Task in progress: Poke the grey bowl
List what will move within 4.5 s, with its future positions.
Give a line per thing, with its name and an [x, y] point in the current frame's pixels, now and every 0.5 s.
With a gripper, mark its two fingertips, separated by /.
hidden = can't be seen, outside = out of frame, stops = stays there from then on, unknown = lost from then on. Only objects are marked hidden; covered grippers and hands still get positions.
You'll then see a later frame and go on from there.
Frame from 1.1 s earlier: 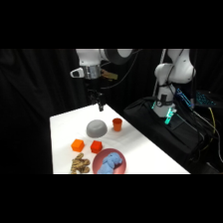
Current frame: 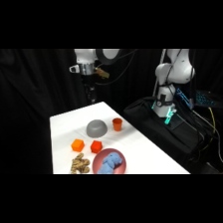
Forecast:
black robot gripper: [93, 104]/[91, 101] [90, 104]/[90, 103] [91, 110]/[90, 109] [93, 116]/[92, 115] [95, 121]/[94, 120] [95, 121]/[95, 120] [94, 117]/[93, 116] [93, 110]/[93, 109] [92, 105]/[91, 103] [91, 102]/[91, 101]

